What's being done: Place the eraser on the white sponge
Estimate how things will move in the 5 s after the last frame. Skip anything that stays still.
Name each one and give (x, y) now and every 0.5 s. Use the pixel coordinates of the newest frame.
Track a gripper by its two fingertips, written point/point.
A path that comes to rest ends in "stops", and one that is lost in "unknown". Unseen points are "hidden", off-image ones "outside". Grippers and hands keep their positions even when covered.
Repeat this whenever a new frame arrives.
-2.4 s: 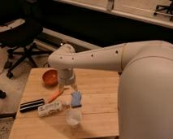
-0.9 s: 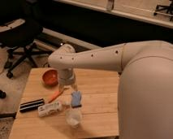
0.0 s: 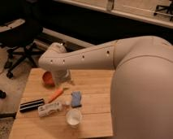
robot's right gripper: (58, 87)/(75, 83) (44, 90)/(59, 80) (37, 96)/(50, 83) (31, 99)/(43, 85) (28, 100)/(38, 85) (28, 100)/(38, 85) (29, 102)/(37, 87) (30, 105)/(37, 90) (30, 107)/(36, 92) (30, 106)/(35, 91) (31, 106)/(35, 92)

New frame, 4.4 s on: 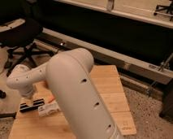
black eraser with white stripes: (32, 106) (32, 106) (32, 107) (33, 107) (33, 107) (33, 107) (33, 107) (33, 107) (34, 100) (36, 89) (48, 82)
robot's right gripper: (30, 106)/(35, 92) (31, 106)/(35, 91) (32, 108)/(35, 94) (32, 109)/(36, 94) (32, 109)/(36, 94) (33, 111)/(37, 96) (33, 112)/(36, 99) (34, 107)/(35, 104) (34, 104)/(34, 103) (37, 87)/(37, 86) (50, 80)/(51, 79)

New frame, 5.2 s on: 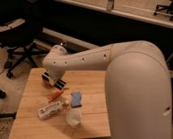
black eraser with white stripes: (54, 81) (65, 82) (72, 87) (73, 92) (73, 93) (74, 94) (75, 95) (76, 96) (76, 98) (77, 97) (78, 96)
robot's right gripper: (56, 80)/(57, 79) (67, 81)/(68, 81) (74, 86)/(74, 85) (75, 90)/(76, 90) (74, 91)/(75, 90) (75, 92)/(76, 92) (76, 93)/(77, 92) (78, 93)/(79, 92) (76, 98)/(80, 92) (74, 101)/(82, 88) (72, 98)/(82, 85)

